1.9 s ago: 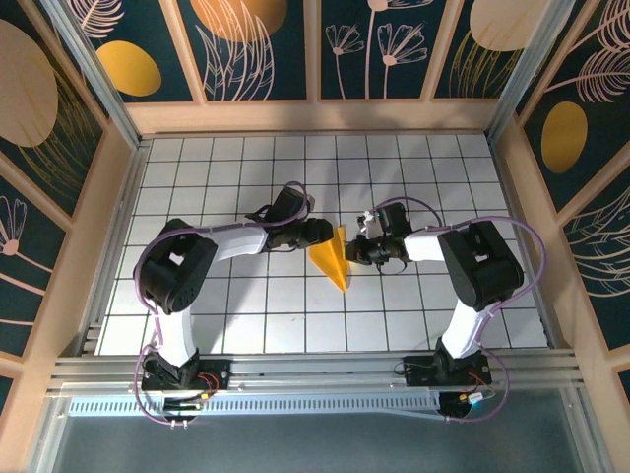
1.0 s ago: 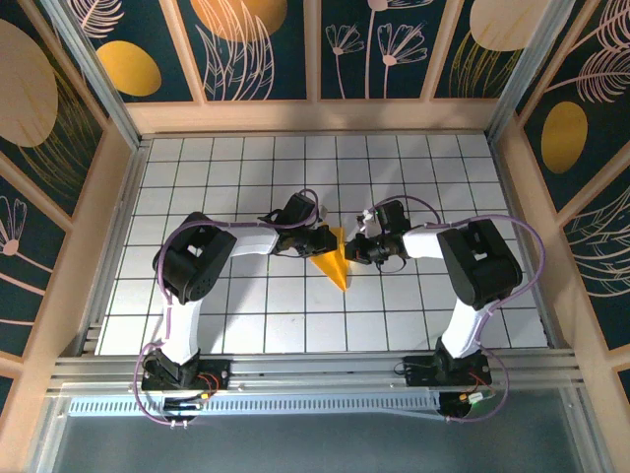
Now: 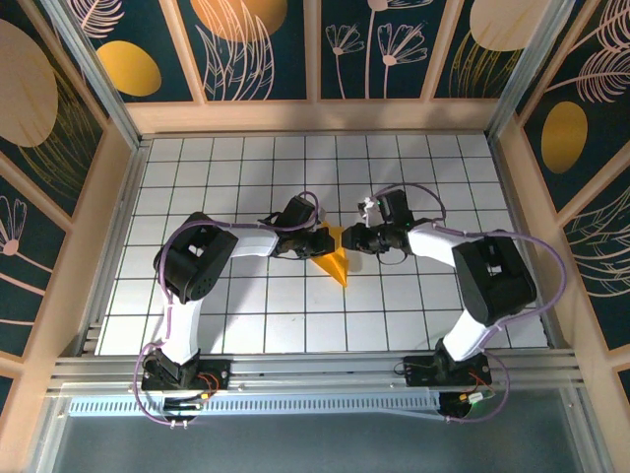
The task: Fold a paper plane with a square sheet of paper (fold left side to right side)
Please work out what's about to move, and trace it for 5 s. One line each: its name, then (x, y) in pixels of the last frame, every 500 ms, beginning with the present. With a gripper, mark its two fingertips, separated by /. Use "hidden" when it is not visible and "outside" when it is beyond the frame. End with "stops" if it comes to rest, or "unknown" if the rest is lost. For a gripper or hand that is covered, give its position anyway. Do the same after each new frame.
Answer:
robot's right gripper: (340, 244)/(347, 245) (337, 268)/(337, 268) (336, 279)/(336, 279) (337, 284)/(337, 284) (337, 285)/(337, 285) (336, 286)/(337, 286) (340, 293)/(340, 293) (339, 275)/(340, 275) stops

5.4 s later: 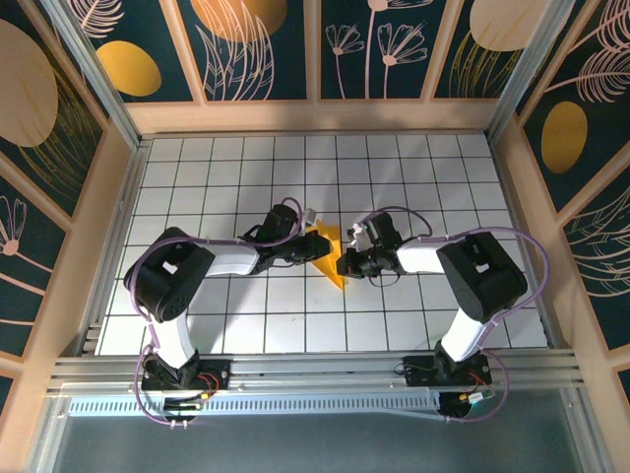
robot's left gripper: (331, 249)/(331, 249) (335, 253)/(335, 253) (335, 256)/(335, 256) (333, 256)/(333, 256) (320, 241)/(320, 241) (317, 229)/(317, 229) (319, 220)/(319, 220) (317, 208)/(317, 208) (296, 206)/(296, 206) (330, 231)/(330, 231) (328, 233)/(328, 233)

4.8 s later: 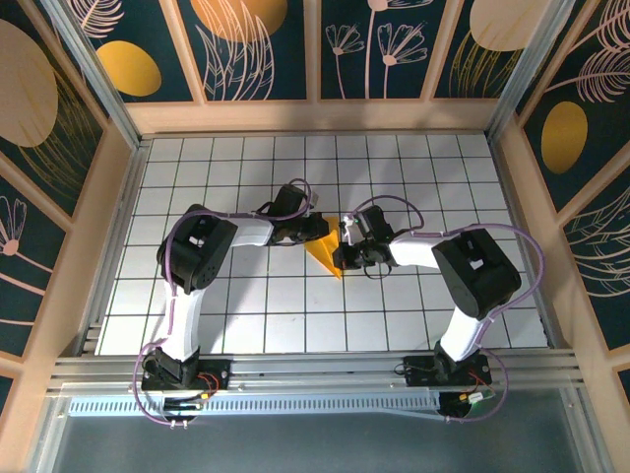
orange folded paper: (324, 242) (324, 245) (324, 246) (324, 246) (323, 247) (322, 249) (321, 249) (321, 249) (322, 240) (324, 231) (324, 227)
robot's left gripper: (328, 232)/(328, 232) (326, 236)/(326, 236) (326, 236)/(326, 236) (326, 236)/(326, 236) (326, 237)/(326, 237) (326, 236)/(326, 236) (317, 210)/(325, 208) (286, 221)/(299, 218) (268, 216)/(283, 211) (287, 219)/(296, 215) (313, 214)/(316, 213)
robot's right gripper: (335, 264)/(335, 264) (338, 272)/(338, 272) (332, 259)/(332, 259) (326, 252)/(326, 252) (327, 259)/(327, 259) (340, 280)/(340, 280) (342, 252)/(352, 254) (325, 253)/(334, 253) (331, 248)/(331, 248) (335, 233)/(335, 233) (330, 234)/(330, 234)

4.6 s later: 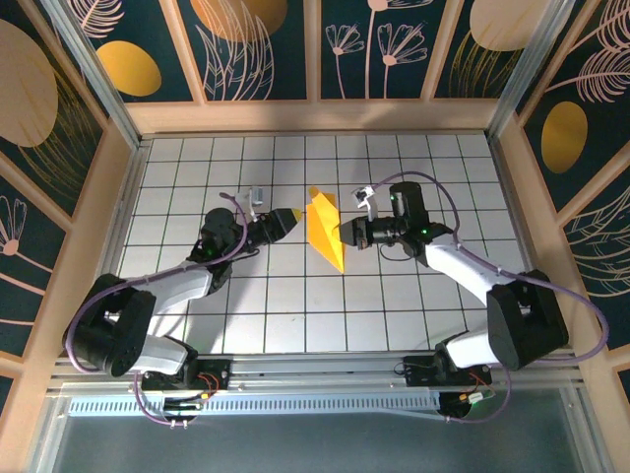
orange folded paper: (325, 229) (324, 226) (322, 223) (326, 223) (330, 221) (333, 213) (340, 217) (342, 242) (342, 248) stops
robot's left gripper: (293, 217)/(300, 213) (315, 214)/(317, 213) (316, 211)/(316, 211) (320, 211)/(320, 211) (327, 209)/(327, 209) (308, 206)/(313, 205) (234, 208)/(251, 202) (217, 219)/(235, 212) (240, 227)/(258, 221) (304, 238)/(318, 232) (330, 234)/(337, 230)
robot's right gripper: (333, 233)/(333, 233) (329, 234)/(329, 234) (329, 232)/(331, 231) (349, 230)/(361, 225) (338, 241)/(342, 239) (345, 223)/(345, 223) (345, 221)/(345, 221) (342, 256)/(347, 251) (327, 251)/(354, 241) (371, 219)/(402, 227) (386, 226)/(413, 236)

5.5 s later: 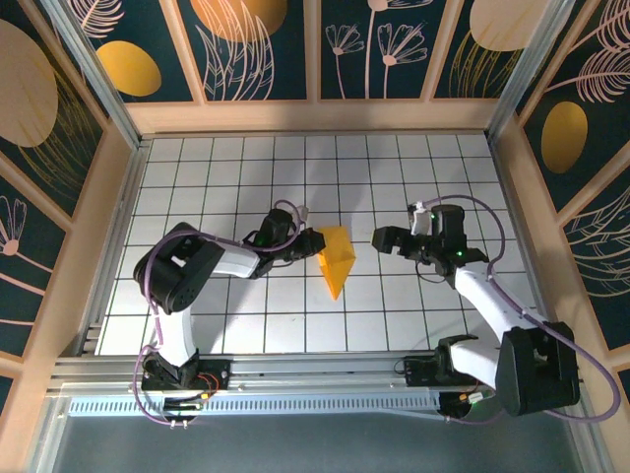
robot's left gripper: (326, 242)/(326, 242) (326, 253)/(326, 253) (325, 252)/(325, 252) (318, 249)/(324, 249) (286, 229)/(300, 232) (303, 259)/(318, 267) (335, 277)/(350, 289) (335, 281)/(349, 294) (333, 281)/(343, 291) (332, 285)/(337, 289) (329, 282)/(336, 289)
robot's right gripper: (373, 237)/(395, 242) (344, 256)/(359, 255) (337, 253)/(347, 251) (345, 243)/(345, 243) (350, 248)/(350, 248) stops

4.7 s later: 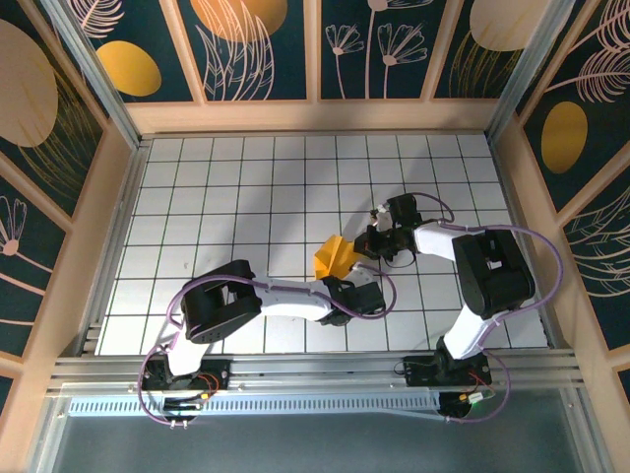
robot's left gripper: (333, 286)/(336, 289) (328, 280)/(338, 289) (322, 266)/(339, 276) (323, 276)/(329, 278) (324, 280)/(326, 281) (322, 279)/(324, 279) (321, 279)/(323, 279) (313, 265)/(318, 266) (333, 279)/(345, 287) (325, 283)/(339, 293) (324, 284)/(332, 289)
robot's right gripper: (353, 251)/(353, 251) (354, 251)/(354, 251) (355, 249)/(355, 249) (355, 248)/(355, 248) (350, 245)/(356, 249) (346, 243)/(355, 247) (342, 239)/(349, 240) (347, 235)/(347, 235) (351, 239)/(351, 239) stops

